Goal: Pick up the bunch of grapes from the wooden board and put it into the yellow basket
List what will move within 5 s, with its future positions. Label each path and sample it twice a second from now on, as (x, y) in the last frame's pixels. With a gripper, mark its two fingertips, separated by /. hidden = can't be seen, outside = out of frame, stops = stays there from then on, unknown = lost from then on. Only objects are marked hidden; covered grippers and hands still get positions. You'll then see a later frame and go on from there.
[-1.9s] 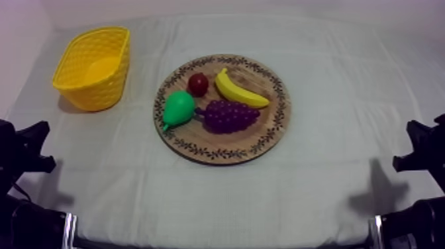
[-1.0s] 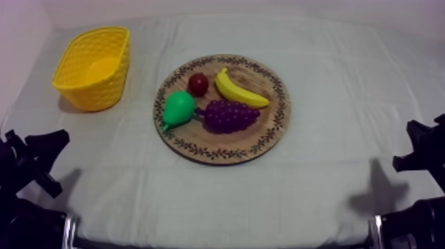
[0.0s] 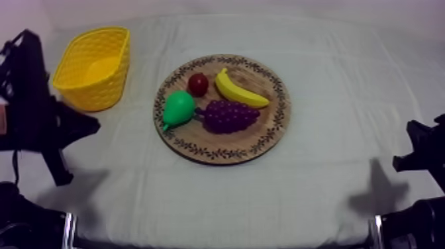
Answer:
purple bunch of grapes: (229, 116) (229, 116) (229, 116) (229, 116) (229, 116) (229, 116) (229, 116) (229, 116) (229, 117) (230, 114) (233, 108)
robot's left gripper: (98, 130)/(98, 130) (133, 103)/(133, 103) (189, 91)/(189, 91) (227, 87)/(227, 88) (222, 83)/(235, 120) (219, 92)/(235, 139) (220, 98)/(236, 139) (221, 99)/(235, 136) (221, 108)/(234, 140) (222, 111)/(234, 136) (223, 103)/(235, 131)

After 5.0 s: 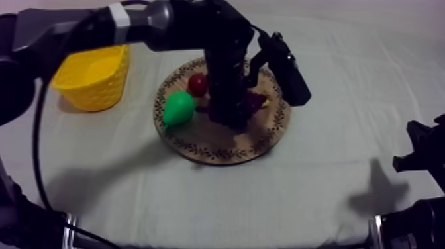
purple bunch of grapes: (233, 108) (228, 69) (203, 32) (146, 14) (99, 4) (74, 7) (80, 26) (85, 47) (89, 68) (96, 71) (99, 70)
robot's left gripper: (223, 103)/(235, 131) (209, 69)/(225, 101) (186, 37)/(206, 64) (139, 20)/(161, 37) (94, 9)/(119, 18) (61, 12)/(87, 14) (73, 34)/(98, 38) (82, 56)/(106, 60) (76, 68)/(108, 71) (73, 60)/(109, 63) (66, 48)/(91, 47)

